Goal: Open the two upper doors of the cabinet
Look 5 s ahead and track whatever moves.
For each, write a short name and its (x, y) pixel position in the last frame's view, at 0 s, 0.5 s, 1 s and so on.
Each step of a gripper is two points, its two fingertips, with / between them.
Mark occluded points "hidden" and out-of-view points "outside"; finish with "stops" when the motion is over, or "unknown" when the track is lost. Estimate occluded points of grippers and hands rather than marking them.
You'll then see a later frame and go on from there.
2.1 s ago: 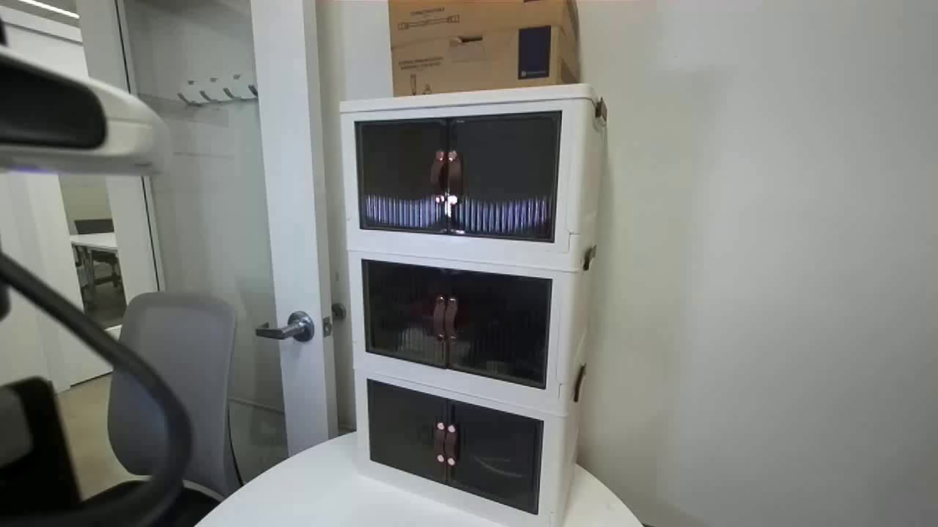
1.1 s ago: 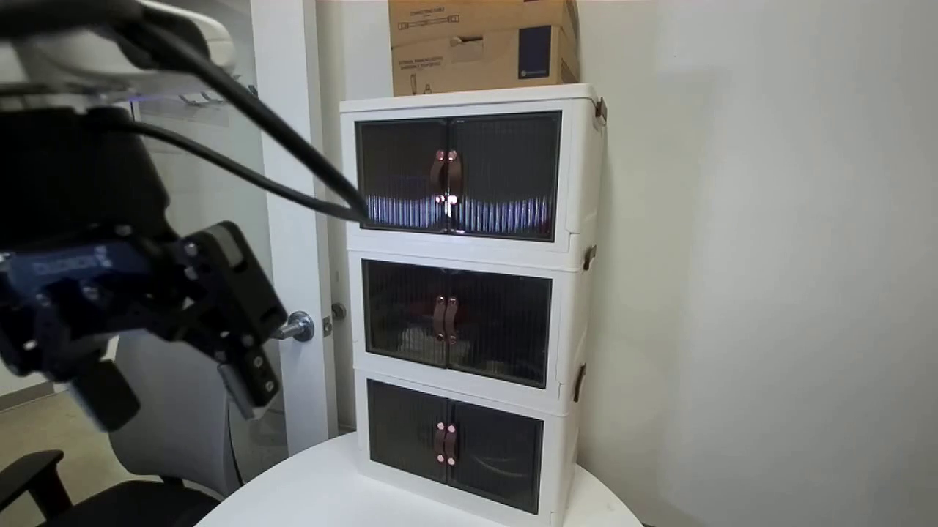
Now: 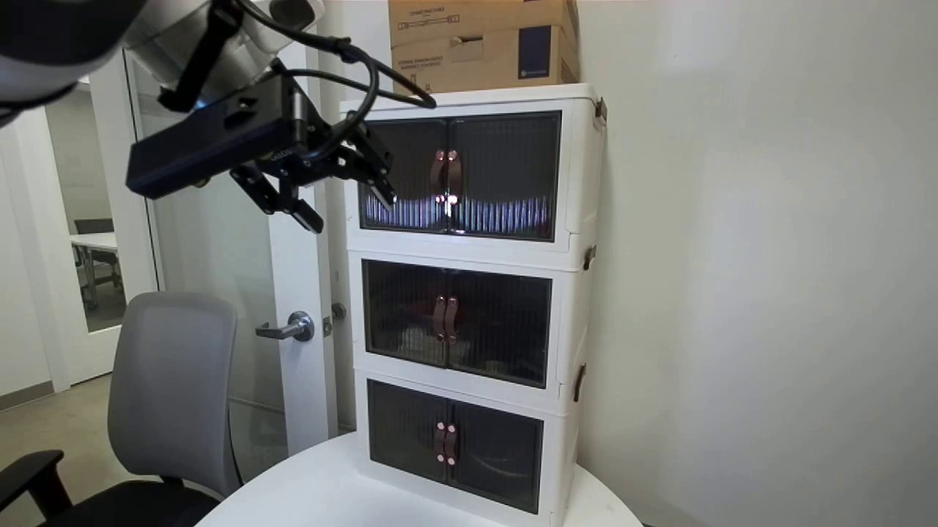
gripper: (391, 206)/(326, 228) (408, 170)/(351, 189) (415, 142)/(360, 159) (422, 142)/(367, 157) (431, 129)/(377, 142) (437, 161)/(384, 169) (445, 169)/(396, 177) (443, 170)/(397, 179) (440, 164)/(396, 175) (442, 175)/(399, 185) (451, 182)/(410, 192)

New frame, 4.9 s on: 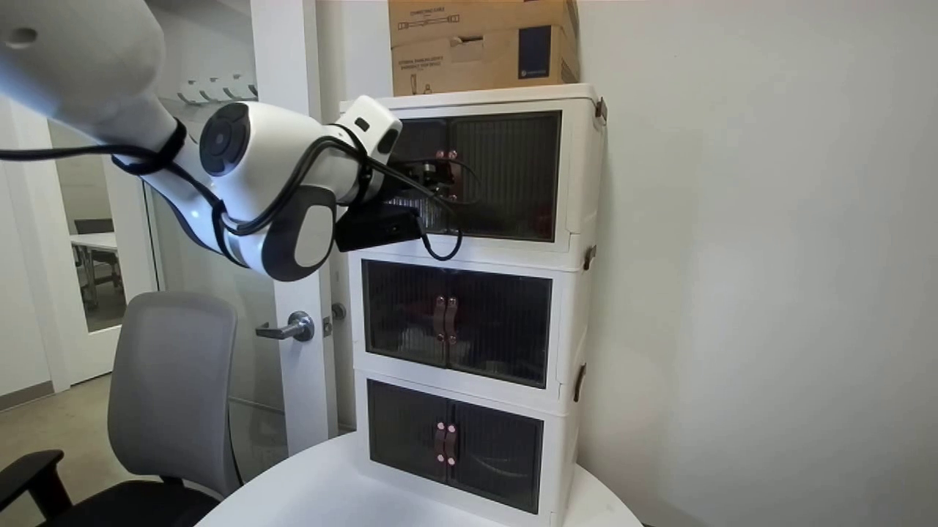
dark ribbed cabinet door with brown handle: (402, 176) (402, 176) (402, 176) (402, 176) (401, 176) (393, 174) (377, 174) (356, 172) (330, 170) (320, 170) (317, 171)
gripper: (452, 181)/(410, 192) (450, 177)/(410, 187) (448, 177)/(423, 183) (439, 180)/(434, 181) (436, 179)/(431, 180) (422, 179)/(417, 180) (391, 177)/(386, 178) (353, 176)/(327, 181) (298, 173)/(249, 179) (279, 172)/(229, 177) (273, 173)/(221, 177)

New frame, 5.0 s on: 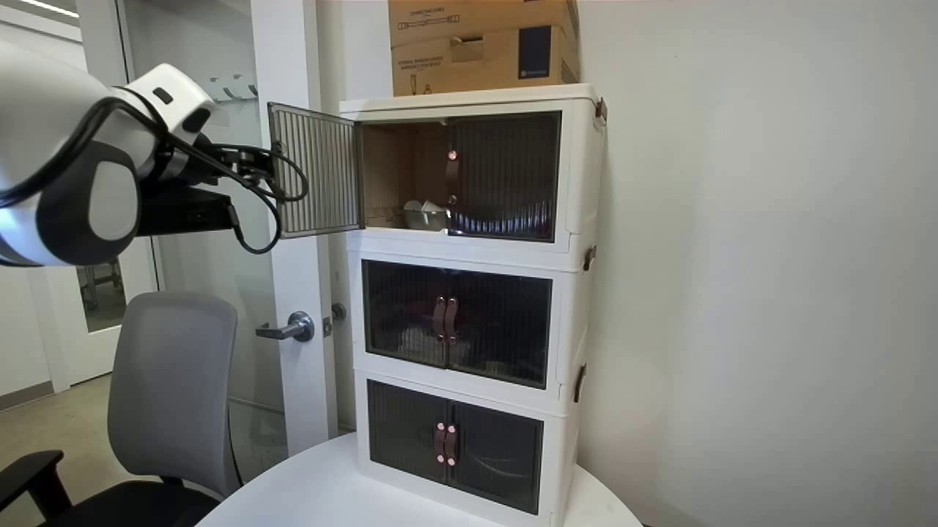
gripper: (273, 173)/(221, 177) (273, 169)/(220, 174) (257, 96)/(201, 109) (284, 76)/(231, 95) (395, 73)/(340, 97) (437, 111)/(384, 130) (472, 150)/(424, 162) (498, 162)/(452, 172) (489, 164)/(444, 173) (469, 176)/(435, 181) (456, 182)/(447, 184)

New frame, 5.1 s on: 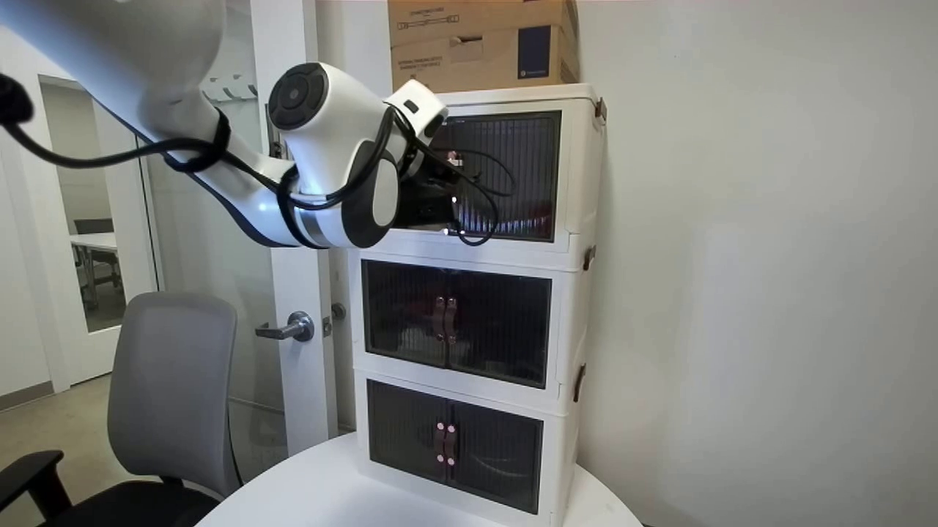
gripper: (455, 182)/(447, 184) (452, 182)/(447, 182) (446, 181)/(441, 182) (449, 178)/(439, 180) (499, 152)/(457, 161) (542, 100)/(488, 122) (582, 29)/(524, 66) (557, 25)/(501, 53) (470, 12)/(414, 21) (416, 95)/(360, 79) (343, 181)/(285, 164)

